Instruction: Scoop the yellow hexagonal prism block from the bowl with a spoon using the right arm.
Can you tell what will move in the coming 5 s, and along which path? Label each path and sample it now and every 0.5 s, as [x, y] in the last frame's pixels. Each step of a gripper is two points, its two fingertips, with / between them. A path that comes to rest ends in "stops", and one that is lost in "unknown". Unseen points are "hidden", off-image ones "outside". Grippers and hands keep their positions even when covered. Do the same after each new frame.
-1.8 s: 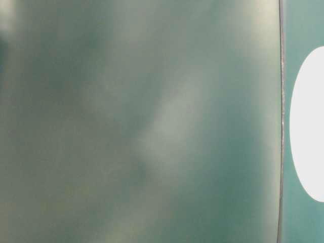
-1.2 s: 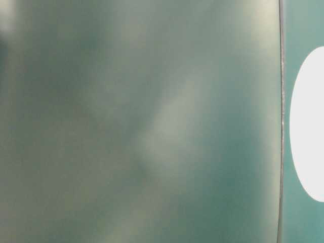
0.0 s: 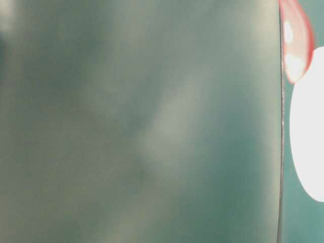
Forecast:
red plastic spoon: [296, 38] [244, 48] [245, 53] [268, 54] [279, 63] [285, 60] [291, 55] [298, 58] [298, 75] [298, 95] [297, 99]
robot's right gripper: outside [218, 2]/[219, 17] [214, 21]/[221, 27] [240, 45]/[245, 45] [262, 62]/[263, 58] [291, 64]/[288, 59] [300, 58]/[296, 52] [318, 64]/[311, 57] [314, 98]/[307, 88] [301, 118]/[296, 107] [300, 113]/[296, 102]

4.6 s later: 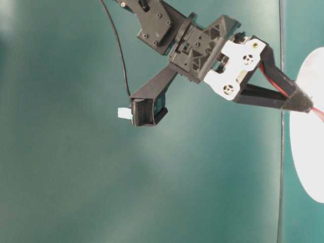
red plastic spoon: [298, 98] [296, 99] [295, 99] [291, 93] [278, 57] [280, 46] [281, 52] [285, 64] [291, 81] [293, 97] [268, 98]
robot's right gripper: [301, 119]/[296, 108] [297, 112]/[293, 102] [292, 113]/[289, 103] [277, 107]/[275, 98] [265, 47]/[266, 41] [281, 43]/[279, 34] [277, 54]/[275, 43] [293, 55]/[288, 44] [304, 82]/[300, 70] [297, 110]/[294, 98] [245, 95]/[243, 88]

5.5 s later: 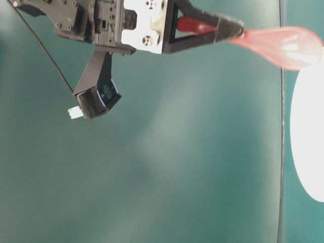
red plastic spoon: [263, 42] [292, 11] hidden hidden hidden hidden hidden hidden hidden hidden hidden
robot's right gripper: [235, 42]/[233, 39] outside outside outside outside outside outside outside outside outside [256, 30]/[232, 41]

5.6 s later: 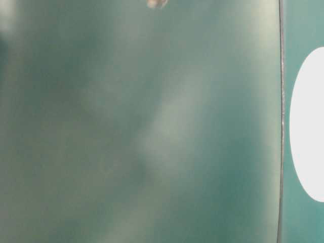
robot's right gripper: outside/[156, 2] outside outside outside outside outside outside outside outside outside outside

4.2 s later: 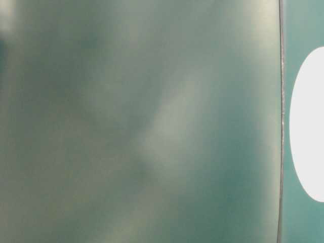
red plastic spoon: hidden hidden hidden [299, 33] [255, 44] [265, 58] [276, 71] [285, 77] [290, 70] [294, 68] [296, 75]
robot's right gripper: outside outside outside outside [221, 4]/[224, 16] [216, 33]/[222, 36] [258, 64]/[260, 59] [284, 83]/[282, 76] [301, 78]/[296, 72] [301, 84]/[297, 77] [306, 92]/[301, 83]

